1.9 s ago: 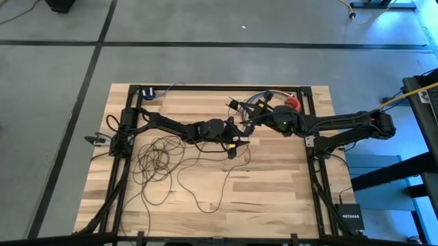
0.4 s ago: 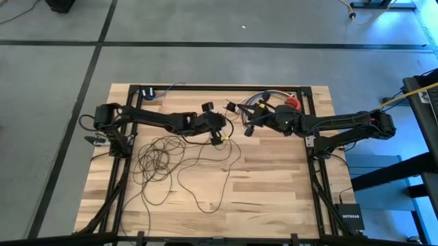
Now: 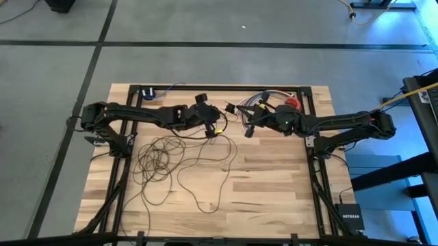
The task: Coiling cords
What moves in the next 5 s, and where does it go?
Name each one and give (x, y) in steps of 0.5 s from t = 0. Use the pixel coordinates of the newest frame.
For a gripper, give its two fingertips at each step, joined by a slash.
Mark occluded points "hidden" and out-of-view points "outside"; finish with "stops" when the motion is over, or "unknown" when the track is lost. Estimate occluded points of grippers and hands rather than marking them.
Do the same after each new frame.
robot's left gripper: (219, 110)/(219, 111) (218, 108)/(218, 109) (213, 100)/(213, 100) (217, 98)/(217, 99) (218, 102)/(218, 103) (229, 109)/(229, 109) (241, 116)/(241, 116) (240, 118)/(240, 118) (235, 118)/(236, 125) (231, 126)/(233, 133) (238, 130)/(240, 137)

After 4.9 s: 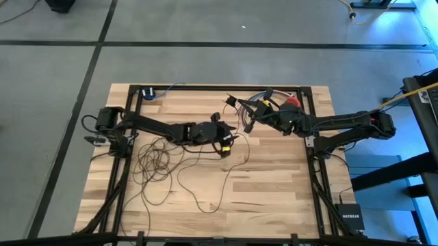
robot's left gripper: (237, 129)/(239, 136) (235, 130)/(235, 130) (224, 117)/(224, 117) (238, 132)/(238, 132) (241, 128)/(241, 128) (246, 134)/(246, 134) (238, 135)/(238, 140) (219, 134)/(220, 141) (234, 128)/(236, 135) (234, 127)/(235, 131) (228, 117)/(228, 117)

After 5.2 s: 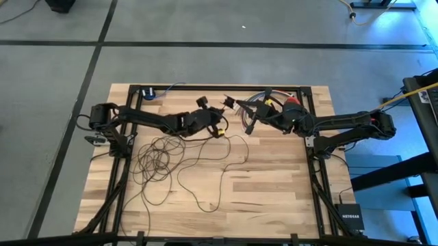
robot's left gripper: (223, 109)/(223, 109) (214, 98)/(215, 98) (208, 91)/(208, 91) (213, 96)/(214, 97) (219, 117)/(219, 118) (233, 127)/(235, 134) (236, 125)/(238, 130) (235, 122)/(235, 123) (230, 118)/(231, 118) (233, 130)/(234, 135) (235, 132)/(236, 137)

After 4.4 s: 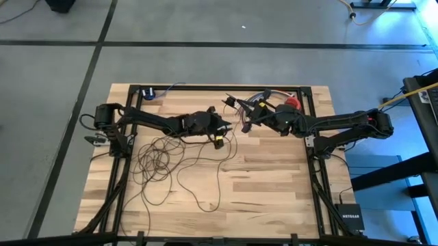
robot's left gripper: (232, 126)/(233, 131) (235, 130)/(236, 136) (232, 128)/(232, 128) (222, 107)/(222, 107) (212, 95)/(212, 95) (216, 104)/(217, 105) (207, 100)/(207, 100) (209, 105)/(209, 105) (210, 104)/(210, 104) (205, 97)/(205, 97) (208, 97)/(208, 97)

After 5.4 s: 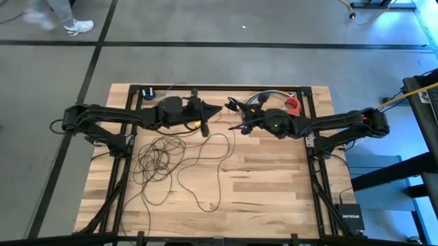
robot's left gripper: (222, 108)/(222, 109) (238, 120)/(238, 120) (238, 118)/(238, 118) (236, 116)/(236, 116) (235, 117)/(236, 117) (234, 117)/(234, 119) (228, 114)/(228, 114) (218, 101)/(218, 101) (214, 97)/(214, 97) (215, 100)/(215, 100) (213, 97)/(213, 97)
robot's right gripper: (239, 103)/(239, 103) (237, 100)/(237, 99) (234, 101)/(234, 100) (236, 98)/(237, 98) (240, 96)/(240, 95) (240, 93)/(240, 93) (238, 97)/(238, 96) (239, 105)/(239, 105) stops

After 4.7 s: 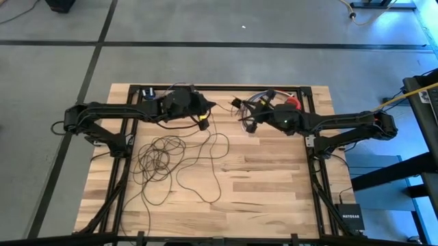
robot's left gripper: (216, 104)/(216, 104) (213, 95)/(213, 95) (222, 108)/(222, 108) (231, 127)/(231, 127) (234, 144)/(234, 144) (225, 126)/(226, 132) (225, 122)/(226, 130) (229, 116)/(231, 124) (233, 110)/(235, 119) (234, 114)/(234, 119) (231, 113)/(231, 113)

